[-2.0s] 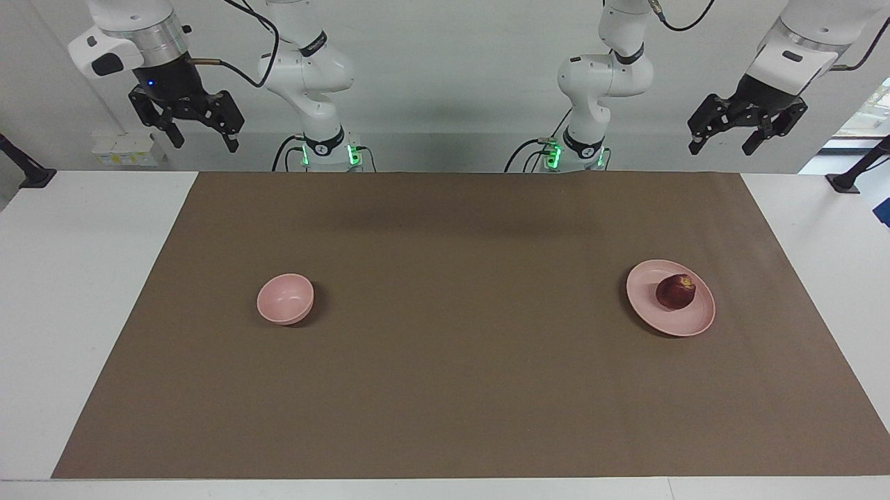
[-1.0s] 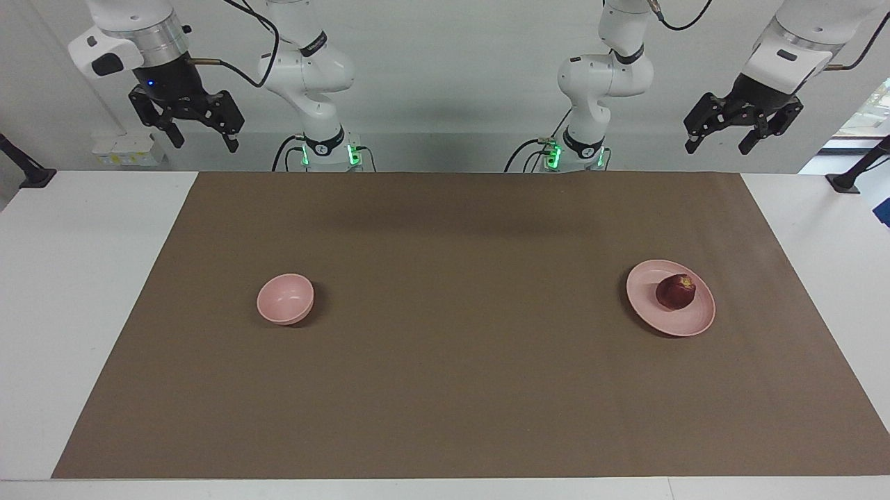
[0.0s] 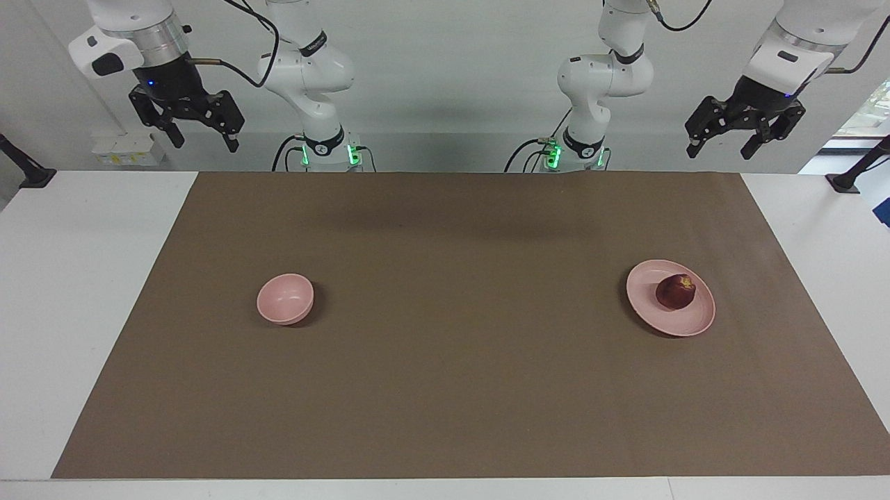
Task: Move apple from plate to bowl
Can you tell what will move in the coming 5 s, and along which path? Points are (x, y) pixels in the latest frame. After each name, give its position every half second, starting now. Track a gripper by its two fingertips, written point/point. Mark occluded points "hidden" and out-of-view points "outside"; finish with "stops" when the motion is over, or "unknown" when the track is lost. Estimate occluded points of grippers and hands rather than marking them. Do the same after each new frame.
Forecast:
red apple: (676, 292) (676, 292) (676, 292) (676, 292) (676, 292) (677, 292) (680, 292) (659, 263) (596, 248) (545, 238) (518, 221)
robot's left gripper: (693, 154)/(744, 154) (693, 188)/(742, 191) (682, 231)/(727, 235) (668, 264)/(710, 268) (666, 288)/(705, 290) (667, 292)/(698, 293) (669, 293)/(697, 294) (656, 259)/(683, 264) (589, 244)/(612, 252) (538, 230)/(557, 241) (514, 208)/(531, 224)
robot's right gripper: (182, 144)/(233, 148) (187, 144)/(238, 148) (203, 152)/(252, 154) (223, 160)/(272, 159) (254, 181)/(300, 178) (291, 201)/(336, 197) (355, 226)/(396, 222) (423, 220)/(456, 222) (463, 202)/(486, 209) (485, 190)/(498, 205) (486, 190)/(494, 211)

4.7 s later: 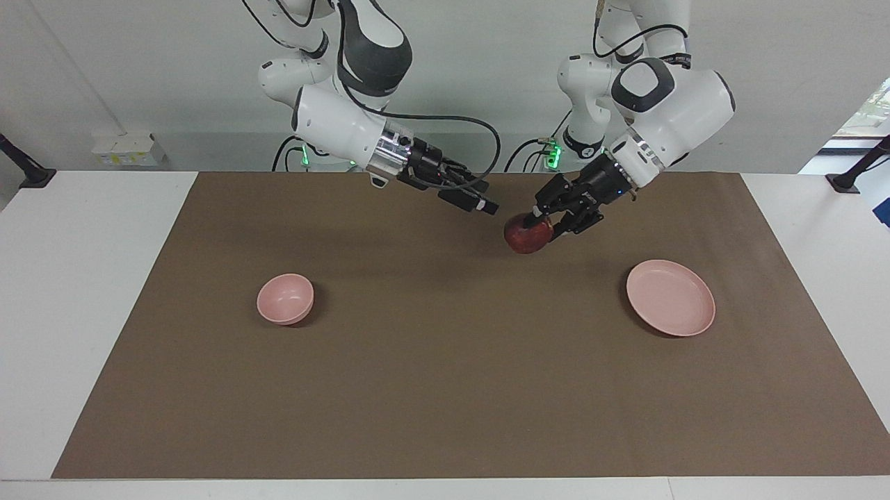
red apple: (527, 233) (509, 210) (490, 199) (489, 200) (489, 201) (430, 223) (369, 243) (313, 261) (282, 282) (280, 297) (282, 301)
robot's left gripper: (527, 225)/(545, 238) (508, 198)/(525, 216) (486, 187)/(504, 204) (488, 188)/(505, 205) (491, 181)/(514, 205) (509, 197)/(540, 218) (522, 204)/(556, 222) (563, 215)/(593, 229) (581, 224)/(623, 233) (647, 208)/(695, 212) (699, 149)/(752, 149)
robot's right gripper: (487, 189)/(496, 208) (485, 191)/(493, 212) (489, 190)/(497, 210) (492, 192)/(500, 209) (491, 195)/(498, 210) (436, 217)/(446, 231) (361, 245)/(379, 256) (297, 258)/(322, 266) (266, 284)/(294, 290) (267, 295)/(295, 302) (270, 301)/(297, 308)

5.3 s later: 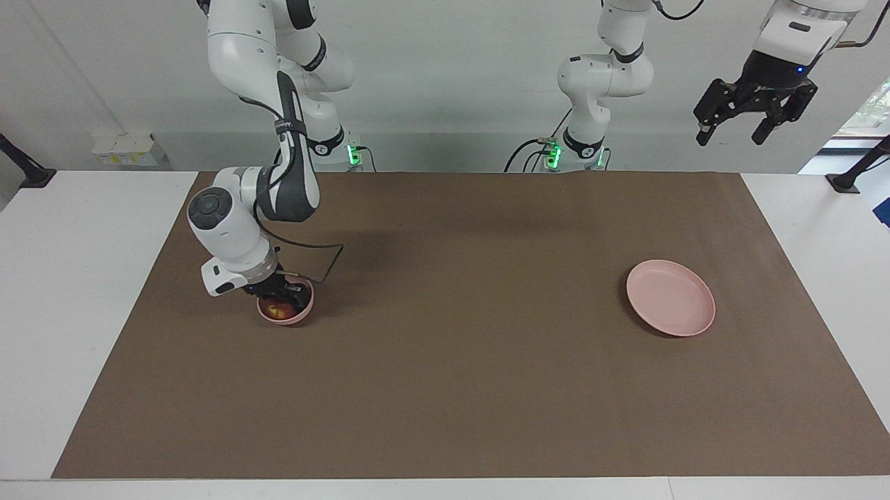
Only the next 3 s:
robot's right gripper: (273, 302)/(300, 309) (268, 301)/(304, 309) (257, 287)/(296, 294) (234, 233)/(277, 237) (211, 160)/(259, 162) (190, 144)/(242, 144) (188, 146)/(240, 146)

